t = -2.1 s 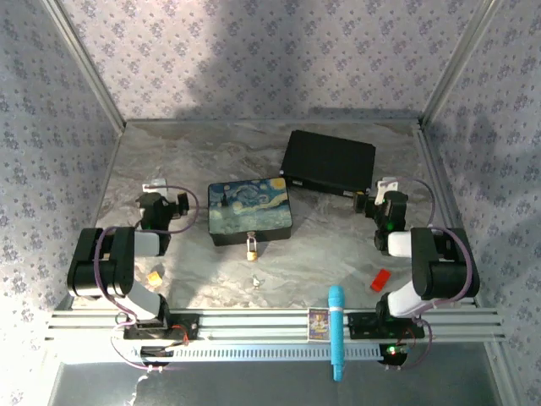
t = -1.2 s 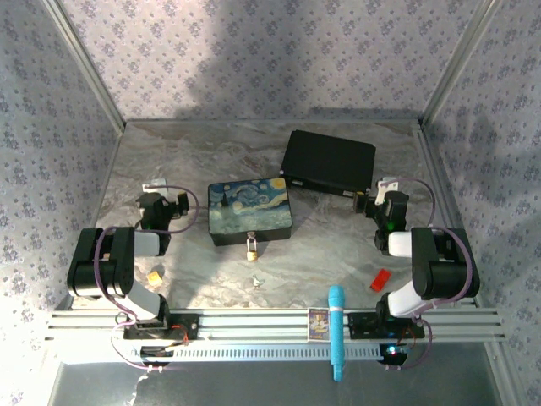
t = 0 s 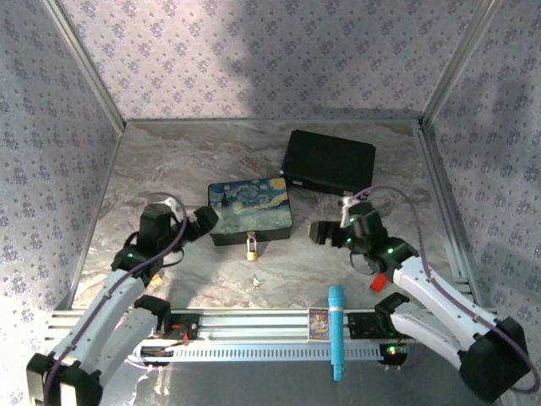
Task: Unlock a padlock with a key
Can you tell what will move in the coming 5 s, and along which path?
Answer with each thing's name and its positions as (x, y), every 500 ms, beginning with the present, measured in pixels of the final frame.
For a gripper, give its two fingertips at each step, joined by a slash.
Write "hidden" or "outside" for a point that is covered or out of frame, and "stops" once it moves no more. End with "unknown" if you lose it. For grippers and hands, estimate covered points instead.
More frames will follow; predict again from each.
small silver key: (256, 282) (256, 282) hidden hidden hidden hidden hidden hidden hidden (266, 264) (261, 258)
robot's left gripper: (191, 224)/(212, 211) (219, 250)/(238, 241) (219, 251)/(237, 241) (215, 252)/(234, 242) (215, 253)/(233, 242) (217, 256)/(233, 244) (224, 254)/(236, 244) (248, 260)/(260, 252) (267, 256)/(270, 253) (268, 252)/(268, 252) (258, 228)/(258, 228)
robot's right gripper: (313, 228)/(336, 228) (261, 271)/(275, 266) (254, 282)/(262, 279) (251, 284)/(257, 281) (254, 286)/(261, 283) (257, 286)/(262, 284) (261, 285)/(262, 285) (269, 276)/(270, 275) (271, 268)/(271, 268) (265, 267)/(280, 257) (269, 246)/(276, 240)

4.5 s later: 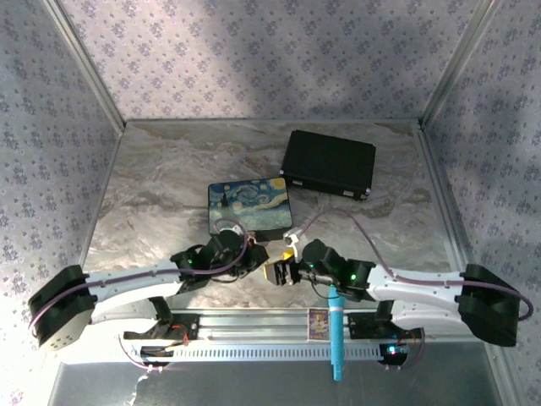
small silver key: (266, 264) (260, 257) (254, 251) (252, 247) (258, 244) (268, 247) (277, 255) (280, 257) (280, 258) (275, 255) (269, 252)
robot's left gripper: (268, 251)/(268, 251) (257, 228)/(257, 228) (255, 229)/(255, 229) (251, 229)/(251, 229) (234, 232)/(247, 227) (229, 248)/(249, 244) (242, 246)/(259, 245) (247, 250)/(258, 250) (253, 250)/(255, 249) (254, 247)/(256, 247) (258, 244)/(259, 243)
robot's right gripper: (265, 267)/(282, 256) (269, 245)/(275, 240) (258, 249)/(259, 246) (255, 248)/(255, 248) (258, 248)/(258, 248) (278, 255)/(278, 255) (281, 259)/(281, 259) (282, 261)/(282, 261) (281, 262)/(281, 262) (273, 263)/(273, 263) (266, 261)/(266, 261)

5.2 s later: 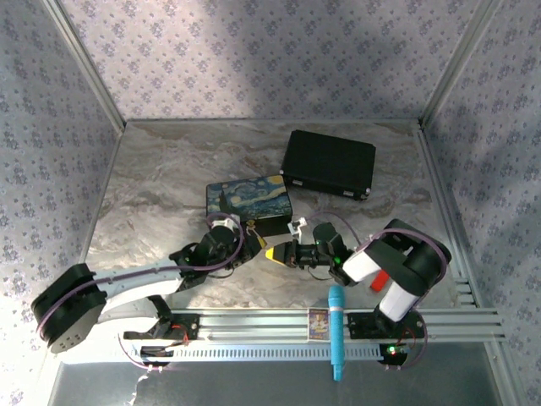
robot's right gripper: (267, 254)/(267, 254) (269, 258)/(269, 258) (269, 253)/(269, 253) (265, 250)/(265, 251) (265, 248)/(265, 248) (265, 249)/(265, 249) (269, 249)/(269, 250) (271, 248)/(271, 248) (270, 245)/(270, 245) (271, 236)/(272, 240) (286, 247)/(291, 251)

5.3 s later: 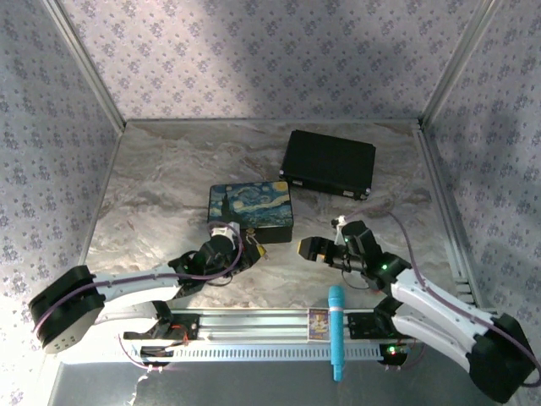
Starry Night tin box: (251, 214) (250, 215) (249, 215) (249, 216) (250, 215) (250, 214) (247, 215) (241, 215) (234, 215) (231, 214) (229, 213)
brass padlock: (257, 246) (257, 248) (255, 248) (254, 248) (257, 246) (258, 247) (255, 250) (246, 251) (238, 253) hidden hidden
robot's left gripper: (258, 248)/(259, 248) (258, 251)/(259, 250) (257, 250)/(258, 249) (257, 249)/(257, 248) (256, 249)/(257, 248) (259, 248)/(260, 248) (258, 255)/(259, 255) (254, 260)/(255, 259) (239, 259)/(240, 259) (234, 259)/(238, 258) (232, 259)/(237, 259)
robot's right gripper: (300, 248)/(320, 253) (285, 261)/(298, 248) (262, 267)/(269, 254) (263, 259)/(265, 255) (263, 258)/(263, 258) (267, 257)/(273, 252) (276, 252)/(288, 244) (284, 223)/(308, 222) (270, 220)/(291, 218) (268, 220)/(288, 219) (266, 218)/(286, 218)

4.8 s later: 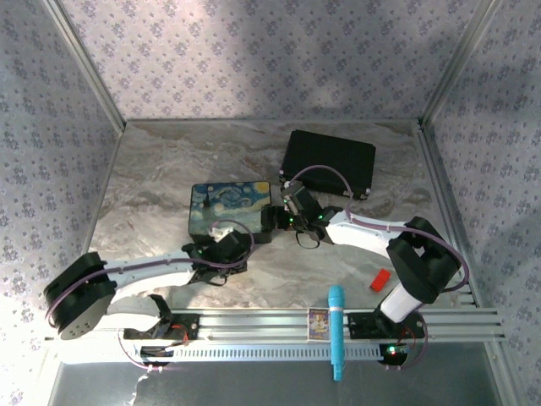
brass padlock: hidden hidden hidden hidden hidden (236, 255) (236, 255) (237, 255) (240, 252) (244, 250) (251, 248)
robot's left gripper: (235, 258)/(240, 257) (227, 258)/(230, 258) (229, 261)/(235, 261) (235, 258)/(253, 261) (217, 234)/(250, 234) (202, 252)/(227, 242) (201, 258)/(224, 244) (202, 260)/(224, 246) (202, 260)/(223, 246) (195, 236)/(223, 233) (221, 220)/(239, 237)
robot's right gripper: (266, 218)/(286, 218) (265, 218)/(285, 218) (267, 219)/(287, 220) (269, 219)/(290, 221) (280, 218)/(308, 217) (250, 258)/(269, 248) (232, 261)/(248, 254) (232, 260)/(243, 256) (232, 257)/(234, 256) (240, 253)/(242, 253) (249, 254)/(250, 254)

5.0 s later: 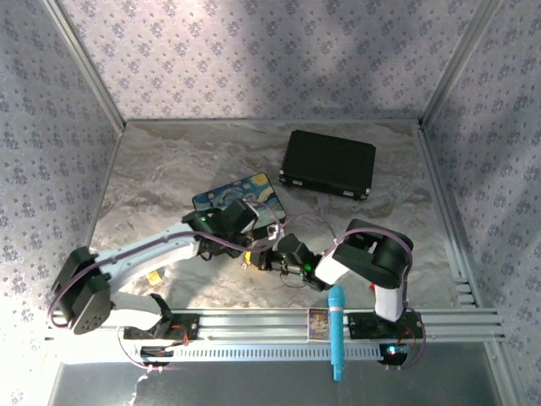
Starry Night tin box: (240, 211) (241, 211) (242, 209) (241, 207) (240, 206) (240, 206) (239, 205) (235, 203) (232, 201) stops
brass padlock: (251, 248) (253, 248) (254, 245) (260, 242) (266, 241) (274, 243) (284, 245) (299, 248) (314, 250) (323, 252) (323, 252)
small silver key: (245, 266) (248, 265) (249, 261) hidden hidden hidden (288, 257) (301, 260) (315, 263) (323, 265) (323, 265)
robot's left gripper: (221, 220)/(239, 237) (226, 225)/(234, 237) (229, 225)/(237, 237) (231, 224)/(239, 236) (232, 224)/(239, 236) (226, 222)/(240, 243) (208, 218)/(231, 235) (178, 215)/(208, 224) (178, 219)/(210, 221) (129, 217)/(160, 203) (128, 219)/(157, 208)
robot's right gripper: (249, 254)/(250, 254) (252, 253)/(252, 254) (252, 250)/(252, 250) (254, 243)/(255, 244) (263, 233)/(263, 233) (273, 241)/(274, 242) (296, 244)/(297, 245) (317, 250)/(318, 250) (317, 250)/(334, 252) (350, 204)/(382, 207) (378, 213)/(408, 222)

